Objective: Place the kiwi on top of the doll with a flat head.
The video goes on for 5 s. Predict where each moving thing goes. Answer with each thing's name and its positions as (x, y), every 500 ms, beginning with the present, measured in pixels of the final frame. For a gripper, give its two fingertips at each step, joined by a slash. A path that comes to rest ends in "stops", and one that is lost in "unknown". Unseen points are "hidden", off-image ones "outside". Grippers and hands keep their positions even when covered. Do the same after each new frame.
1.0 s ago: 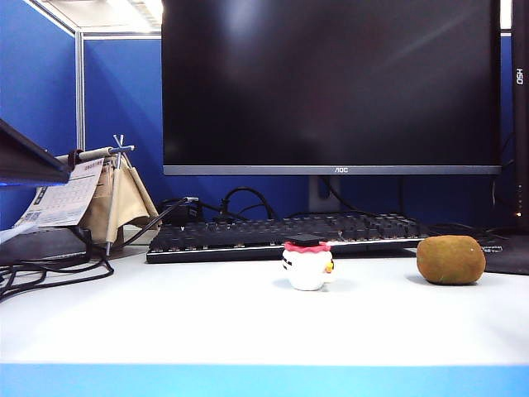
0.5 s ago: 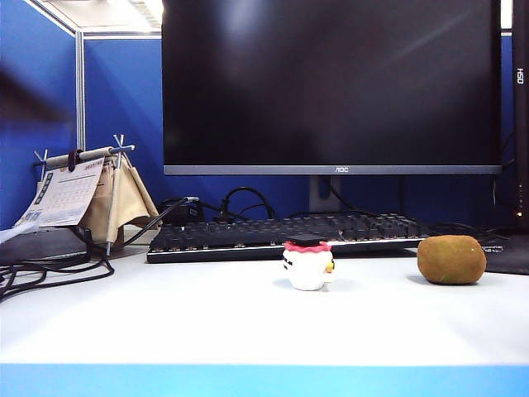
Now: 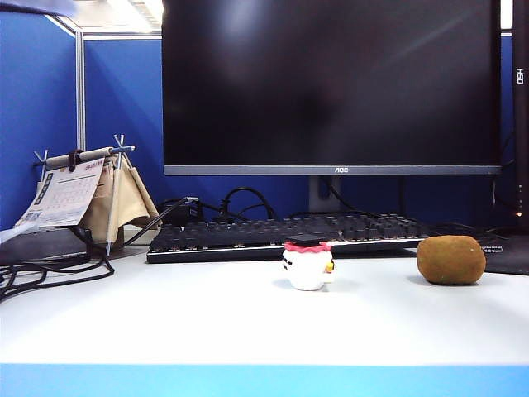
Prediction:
brown kiwi: (451, 260) (451, 260) (451, 260) (451, 260) (454, 260) (450, 259) (433, 248) (375, 187) (319, 143) (310, 186) (306, 202)
robot's left gripper: (86, 11)/outside (117, 34)/outside (106, 63)/outside (101, 73)/(115, 3) (100, 73)/(115, 3) (100, 73)/(119, 9) (100, 73)/(119, 8) (99, 73)/(119, 9) (98, 77)/(117, 12) (100, 71)/(121, 6) (97, 78)/(117, 14)
robot's right gripper: outside (441, 103)/(447, 105) (435, 206)/(475, 206) (423, 241)/(465, 239) (428, 280)/(472, 277) (428, 279)/(476, 279) (416, 269)/(453, 277) (349, 197)/(382, 206) (299, 149)/(332, 160) (288, 201)/(323, 208) (282, 212)/(317, 219)

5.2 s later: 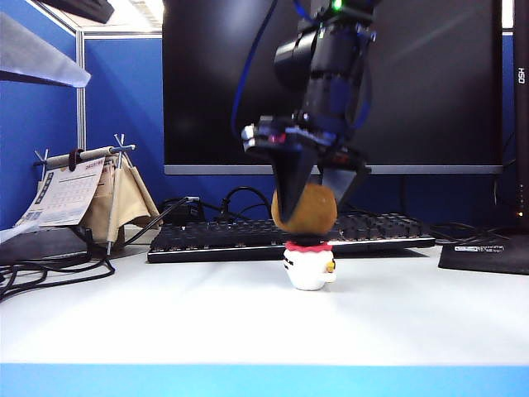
robot's left gripper: (97, 78)/(116, 14) (90, 89)/(111, 30) (88, 91)/(111, 34) (88, 90)/(111, 35) (88, 90)/(111, 35) (79, 90)/(103, 63) (67, 80)/(69, 80) (76, 164)/(76, 164) (66, 206)/(66, 206) (92, 204)/(93, 204) (85, 204)/(85, 204)
robot's right gripper: (283, 222)/(318, 229) (285, 227)/(320, 233) (284, 227)/(322, 234) (279, 227)/(328, 236) (279, 195)/(328, 205) (315, 56)/(337, 68) outside outside outside outside outside

